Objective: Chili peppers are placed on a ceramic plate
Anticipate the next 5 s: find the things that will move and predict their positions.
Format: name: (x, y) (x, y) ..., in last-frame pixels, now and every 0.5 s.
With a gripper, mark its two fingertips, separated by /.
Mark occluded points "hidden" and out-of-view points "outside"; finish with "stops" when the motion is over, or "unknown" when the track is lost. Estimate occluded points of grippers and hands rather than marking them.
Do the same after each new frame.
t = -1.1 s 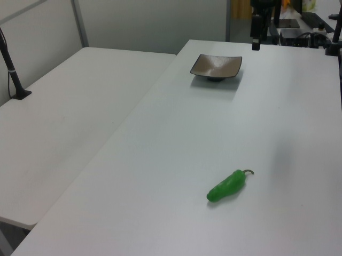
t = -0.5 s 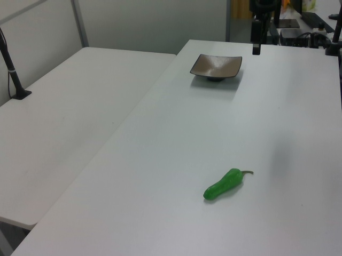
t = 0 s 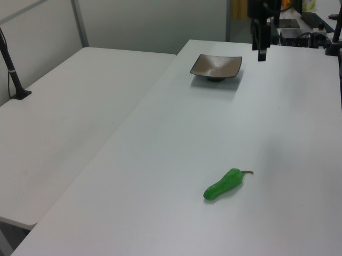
green chili pepper: (225, 185) (225, 185) (225, 185) (225, 185) (225, 185) (225, 185) (225, 185) (225, 185) (225, 168) (228, 126) (234, 78)
black robot gripper: (262, 60)/(255, 50) (266, 95)/(249, 83) (248, 141)/(231, 127) (239, 174)/(221, 158) (237, 186)/(219, 170) (235, 189)/(219, 175) (233, 189)/(221, 178) (231, 188)/(223, 181) (231, 171)/(224, 164) (233, 129)/(227, 123) (237, 82)/(234, 76)

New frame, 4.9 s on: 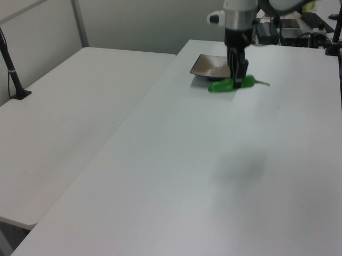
green chili pepper: (234, 84) (235, 61) (231, 51) (224, 48) (219, 53) (215, 57) (213, 62) (214, 65) (215, 68) stops
black robot gripper: (237, 87)/(233, 82) (237, 64)/(236, 59) (231, 53)/(231, 49) (223, 51)/(224, 47) (218, 56)/(220, 52) (214, 61)/(216, 57) (212, 66)/(213, 61) (212, 68)/(214, 63) (211, 68)/(214, 62) (213, 59)/(216, 51) (231, 33)/(233, 26)

